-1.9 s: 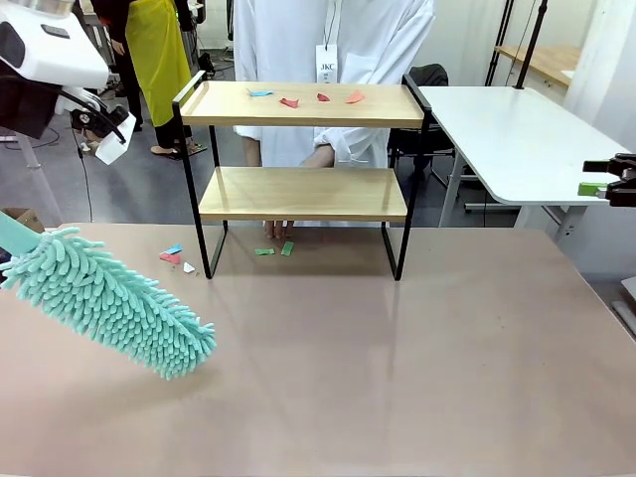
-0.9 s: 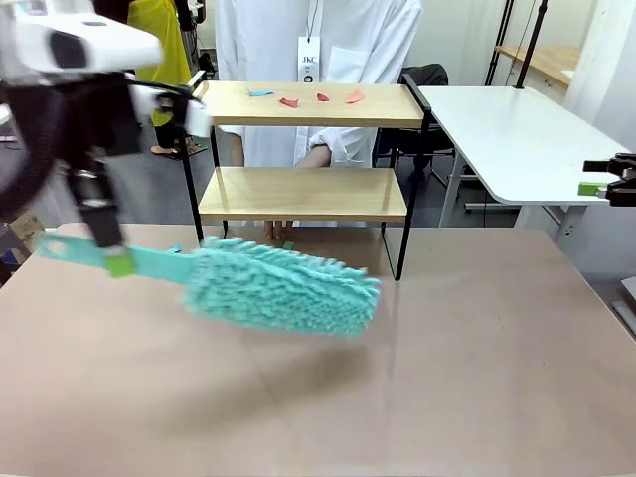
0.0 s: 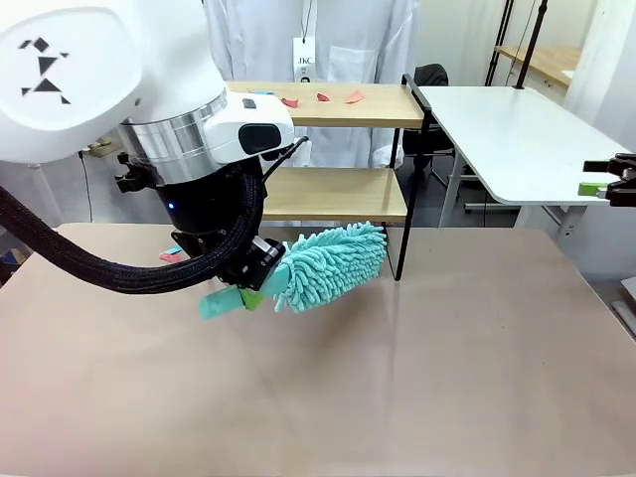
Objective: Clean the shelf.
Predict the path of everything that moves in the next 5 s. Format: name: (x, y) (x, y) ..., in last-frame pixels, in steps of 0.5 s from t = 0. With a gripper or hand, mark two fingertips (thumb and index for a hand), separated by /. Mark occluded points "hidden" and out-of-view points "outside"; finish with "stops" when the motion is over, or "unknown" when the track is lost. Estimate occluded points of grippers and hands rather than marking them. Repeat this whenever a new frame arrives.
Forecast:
teal microfiber duster: (303, 270) (332, 273) (360, 276) (367, 273) (370, 269) (372, 264) (362, 266) (315, 266) (268, 266) (231, 265) (236, 264)
robot's left gripper: (258, 303)/(248, 299) (300, 325)/(289, 322) (352, 320)/(341, 320) (365, 296)/(356, 297) (379, 294)/(370, 295) (384, 308)/(376, 309) (378, 310)/(370, 312) (337, 311)/(329, 313) (266, 317)/(258, 318) (212, 316)/(203, 317) (218, 312)/(208, 313)

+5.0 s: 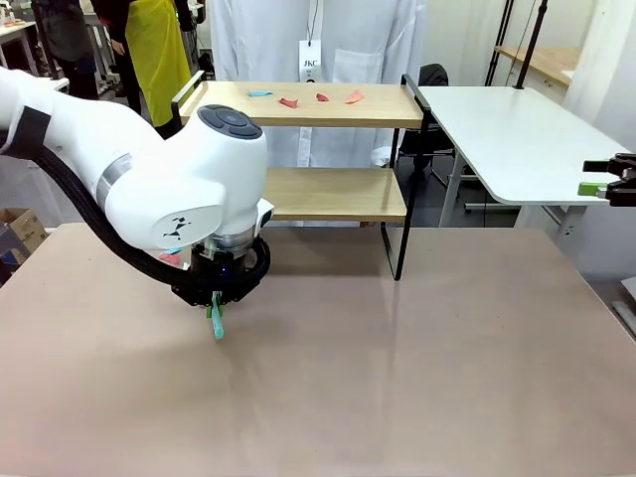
teal microfiber duster: (236, 264) (244, 261) (252, 264) (262, 263) (248, 275) (171, 300) (119, 273) (86, 258) stops
hand on the right: (362, 209)/(365, 224) (362, 209)/(365, 224) (362, 209)/(365, 224) (362, 209)/(365, 224) (361, 209)/(363, 224) (361, 209)/(363, 224) (361, 209)/(363, 224) (361, 209)/(363, 224) (358, 197)/(359, 210) (342, 136)/(339, 140) (326, 75)/(320, 70)
robot's left gripper: (218, 312)/(208, 313) (240, 303)/(231, 304) (224, 315)/(215, 313) (210, 297)/(203, 294) (177, 302)/(173, 297) (80, 313)/(77, 304) outside stops

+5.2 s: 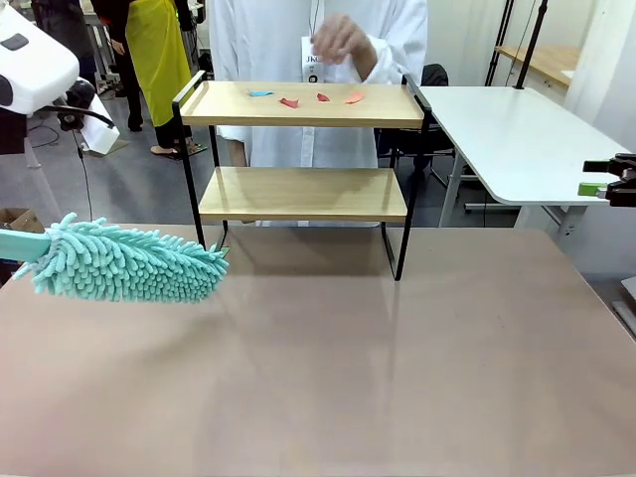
teal microfiber duster: (85, 259) (85, 259) (85, 259) (85, 259) (101, 255) (169, 235) (271, 177) (357, 80) (384, 34) (396, 38) (405, 76)
hand on the left: (253, 207)/(251, 222) (254, 205)/(251, 220) (266, 203)/(263, 219) (269, 203)/(266, 219) (262, 203)/(259, 219) (257, 205)/(254, 220) stops
hand on the right: (320, 51)/(312, 42) (295, 75)/(287, 83) (292, 73)/(285, 83) (293, 73)/(286, 83) (293, 73)/(286, 83) (298, 62)/(289, 69) (318, 82)/(308, 86) (346, 172)/(344, 184) (357, 209)/(357, 224) stops
robot's left gripper: outside outside outside outside outside (36, 237)/(36, 226) (218, 194)/(211, 186) (378, 89)/(361, 88) (395, 56)/(378, 56) (410, 59)/(393, 59) (426, 104)/(412, 105)

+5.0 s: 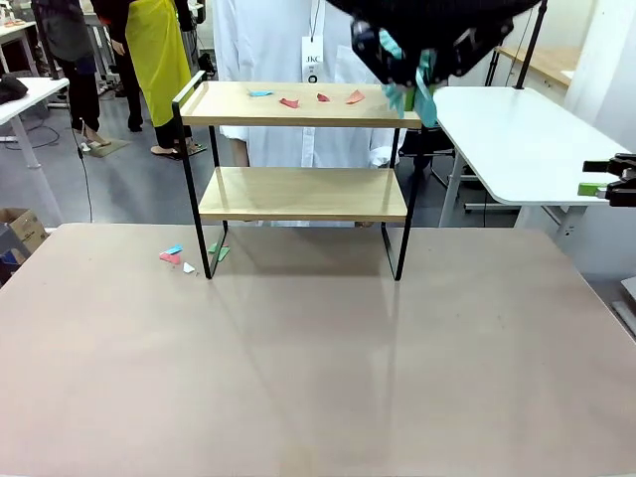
teal microfiber duster: (405, 76) (403, 90) (400, 93) (384, 93) (343, 92) (294, 92) (216, 91) (163, 86) (174, 91) (188, 130) (202, 168)
blue paper scrap: (260, 93) (260, 93) (260, 93) (260, 93) (260, 93) (260, 93) hidden (126, 244) (133, 252) stops
red paper scrap: (289, 102) (289, 102) (289, 102) (287, 102) (282, 102) (263, 103) (183, 141) (117, 289) stops
small red paper scrap: (323, 97) (323, 97) (323, 97) (316, 97) (297, 97) (266, 98) (187, 136) (130, 284) stops
orange paper scrap: (355, 97) (355, 97) (355, 97) (355, 97) hidden hidden hidden (93, 272) (85, 269) stops
robot's left gripper: (426, 104)/(412, 105) (427, 111)/(415, 114) (424, 121)/(412, 123) (421, 124)/(409, 126) (369, 122)/(357, 123) (297, 123)/(284, 123) (195, 130)/(181, 127) (164, 102)/(150, 96) (174, 105)/(159, 100) (171, 31)/(156, 26) (133, 120)/(126, 113)

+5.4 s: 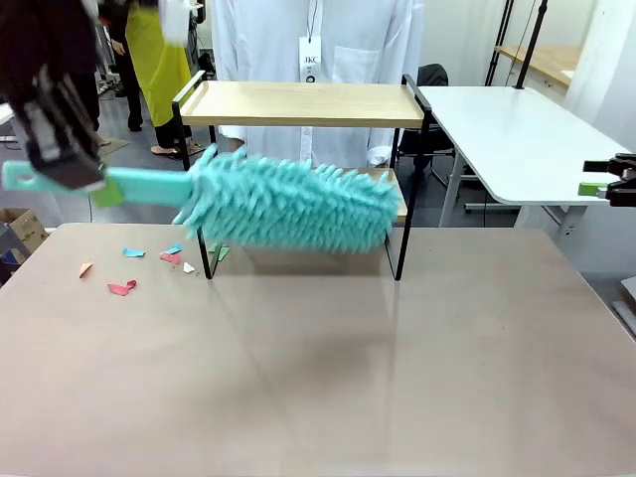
teal microfiber duster: (214, 199) (198, 263) (187, 302) (183, 303) (193, 299) (254, 297) (299, 275) (305, 271) (303, 272) stops
robot's left gripper: (114, 196)/(112, 185) (66, 267)/(70, 256) (79, 277)/(82, 266) (74, 277)/(77, 266) (79, 275)/(82, 264) (144, 296)/(146, 285) (191, 284)/(192, 275) stops
robot's right gripper: (585, 167)/(580, 187) (585, 167)/(580, 187) (585, 167)/(580, 187) (585, 167)/(580, 187) (582, 155)/(580, 178) (537, 173)/(555, 200) (478, 213)/(506, 234) (472, 218)/(499, 240) (460, 255)/(481, 286) (429, 250)/(445, 281) (397, 260)/(414, 291)

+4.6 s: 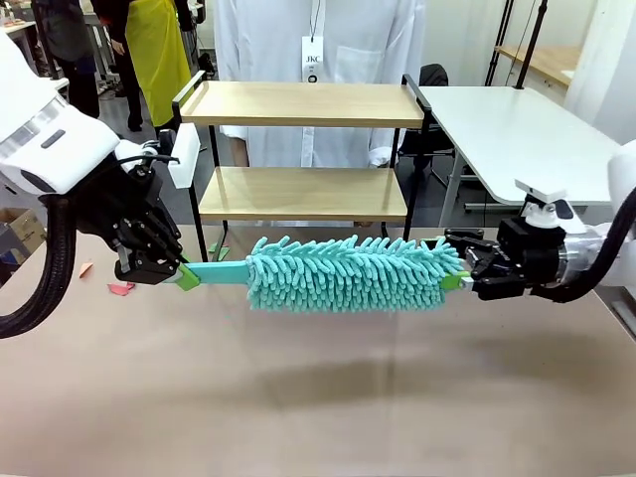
teal microfiber duster: (300, 274) (300, 274) (299, 275) (298, 275) (298, 276) (298, 276) (298, 276) (298, 274) (342, 175) (396, 52) (556, 3)
robot's left gripper: (193, 284)/(194, 275) (193, 285)/(194, 276) (191, 285)/(192, 276) (191, 285)/(192, 276) (187, 282)/(189, 269) (170, 269)/(176, 233) (59, 232)/(80, 192) (25, 232)/(49, 196) (22, 235)/(45, 198) stops
robot's right gripper: (423, 251)/(438, 281) (393, 263)/(411, 294) (386, 272)/(397, 292) (389, 277)/(393, 286) (390, 279)/(393, 285) (390, 280)/(393, 285) (390, 280)/(393, 286) (390, 280)/(393, 286) (411, 219)/(414, 225) (480, 84)/(481, 89) (598, 22)/(593, 23)

